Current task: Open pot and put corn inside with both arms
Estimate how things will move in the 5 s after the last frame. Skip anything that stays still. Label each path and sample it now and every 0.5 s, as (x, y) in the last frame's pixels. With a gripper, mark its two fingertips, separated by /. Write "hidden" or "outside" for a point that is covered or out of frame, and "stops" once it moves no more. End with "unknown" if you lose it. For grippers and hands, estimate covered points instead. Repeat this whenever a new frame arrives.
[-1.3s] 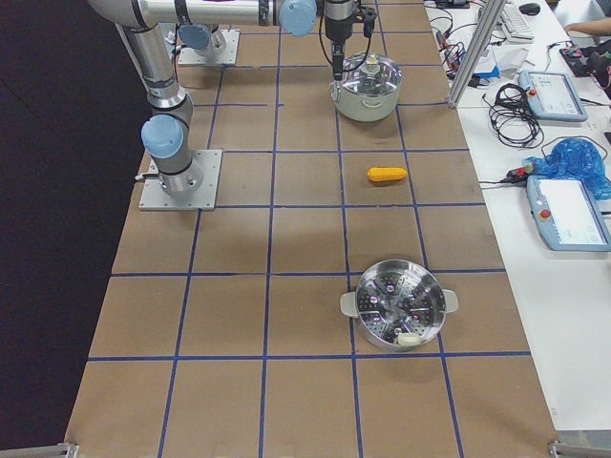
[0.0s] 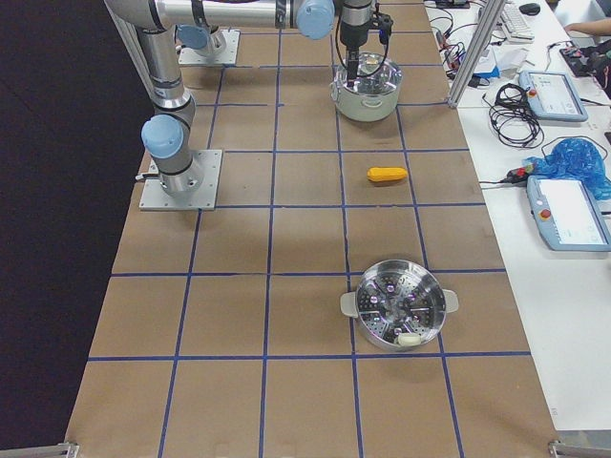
yellow corn cob: (387, 175) (387, 175) (387, 175) (387, 175) (386, 172) (383, 154) (380, 135) (381, 96) (380, 70) (375, 77) (371, 85)
glass pot lid: (368, 73) (368, 73) (368, 73) (368, 73) (368, 71) (368, 65) (368, 59) hidden hidden hidden (362, 47)
left gripper: outside outside (370, 63)/(370, 56) (371, 65)/(371, 59) (371, 66)/(371, 62) (372, 58)/(372, 53) (372, 50)/(372, 46) outside outside outside outside
right gripper: (351, 85)/(351, 77) (368, 126)/(368, 117) (385, 167)/(385, 157) (389, 181)/(389, 172) (386, 178)/(386, 170) (382, 161)/(382, 153) (378, 142)/(379, 135) (380, 103)/(380, 96) (379, 77)/(379, 69) (375, 83)/(375, 75) (372, 87)/(372, 79)

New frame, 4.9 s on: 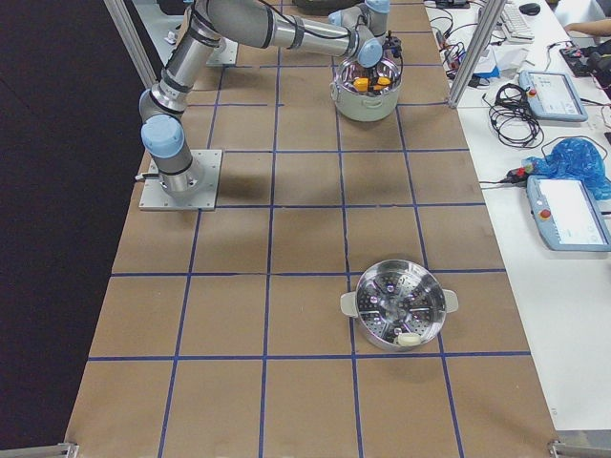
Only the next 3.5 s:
right gripper: (371, 90)/(371, 82) (374, 79)/(374, 70) (369, 73)/(369, 65) (357, 74)/(357, 66) (343, 75)/(343, 67) (333, 76)/(333, 68) stops

